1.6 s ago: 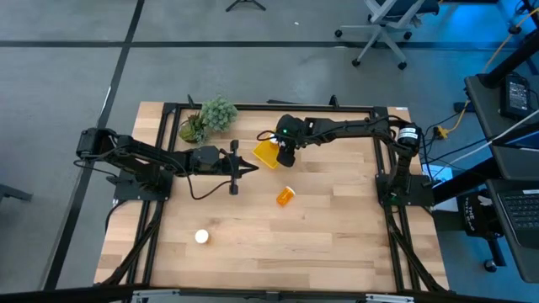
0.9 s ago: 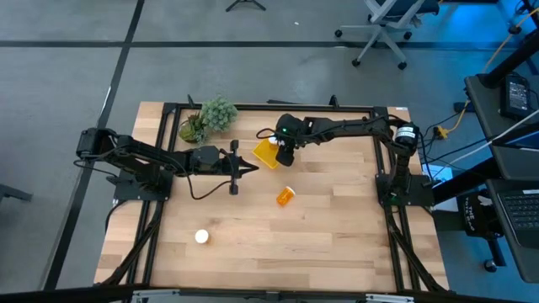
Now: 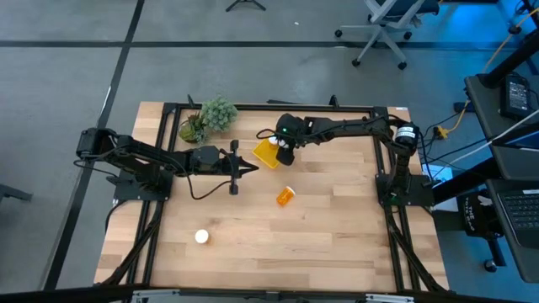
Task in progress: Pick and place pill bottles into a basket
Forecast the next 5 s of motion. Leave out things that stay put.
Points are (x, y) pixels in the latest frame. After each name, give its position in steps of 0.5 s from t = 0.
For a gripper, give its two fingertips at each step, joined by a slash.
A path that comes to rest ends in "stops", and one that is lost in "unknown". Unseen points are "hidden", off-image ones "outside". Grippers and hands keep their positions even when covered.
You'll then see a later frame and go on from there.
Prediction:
robot's left gripper: (259, 168)/(259, 168) (259, 168)/(259, 168) (259, 168)/(259, 168) (258, 166)/(258, 166) (259, 170)/(259, 170) (254, 187)/(254, 187) (231, 211)/(231, 211) (205, 224)/(205, 224) (201, 229)/(201, 230) (202, 223)/(200, 235) (202, 220)/(199, 238)
robot's right gripper: (279, 150)/(285, 137) (278, 151)/(283, 138) (274, 144)/(279, 131) (275, 141)/(281, 125) (287, 162)/(293, 147) (295, 167)/(300, 155) (294, 167)/(295, 162) (293, 172)/(293, 171) (293, 177)/(293, 176) stops

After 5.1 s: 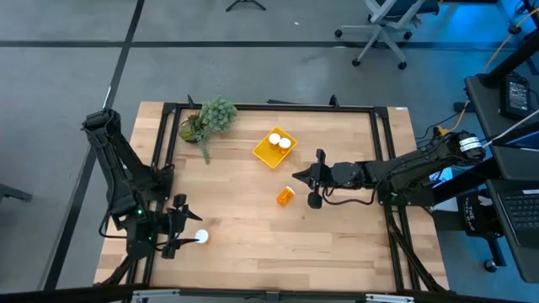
orange pill bottle with white cap: (203, 237) (203, 237) (203, 237) (203, 237) (203, 237) (203, 237) (202, 237) (200, 237) (203, 230) (208, 218) (217, 205)
robot's left gripper: (202, 220)/(199, 239) (201, 227)/(201, 245) (202, 228)/(205, 244) (203, 228)/(207, 243) (206, 228)/(211, 243) (207, 230)/(211, 240) (207, 231)/(209, 240) (206, 233)/(208, 242) (206, 227)/(207, 238) (214, 211)/(215, 221) (225, 200)/(227, 209)

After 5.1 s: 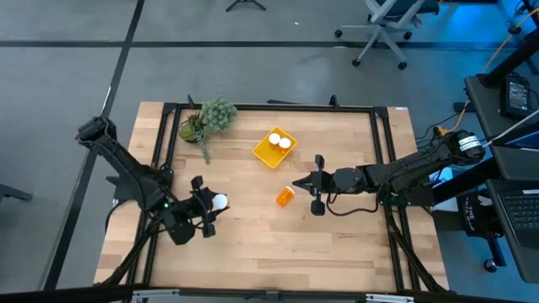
orange pill bottle with white cap: (220, 202) (225, 191) (235, 187) (248, 172) (260, 154) (267, 147) stops
robot's left gripper: (227, 196)/(229, 206) (230, 185)/(234, 194) (240, 181)/(243, 191) (253, 168)/(256, 177) (266, 151)/(268, 160) (270, 143)/(272, 150) stops

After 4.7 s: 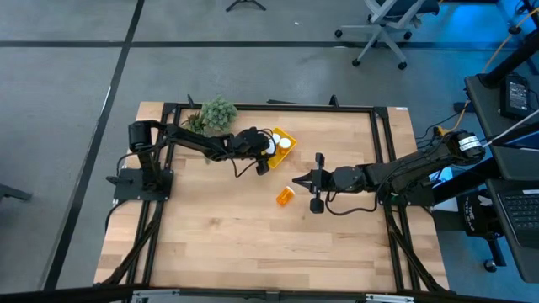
robot's left gripper: (272, 147)/(275, 154) (270, 146)/(273, 154) (270, 145)/(273, 155) (270, 144)/(273, 154) (270, 144)/(273, 154) (270, 143)/(274, 153) (269, 140)/(272, 151) (261, 141)/(263, 152) (253, 167)/(254, 173) (252, 188)/(252, 191) (251, 194)/(251, 194)

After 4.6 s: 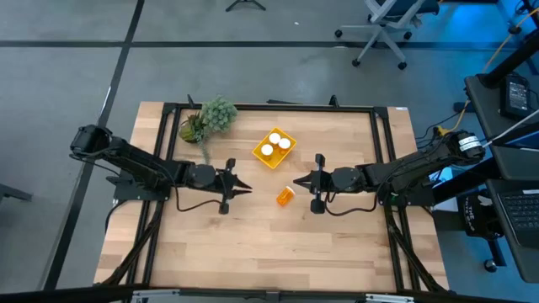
robot's right gripper: (293, 183)/(293, 182) (296, 184)/(296, 184) (299, 194)/(299, 188) (299, 198)/(298, 184) (295, 202)/(295, 188) (290, 204)/(287, 190) (290, 202)/(285, 189) (293, 202)/(287, 190) (291, 203)/(286, 190) (290, 201)/(287, 193) (294, 198)/(291, 190)

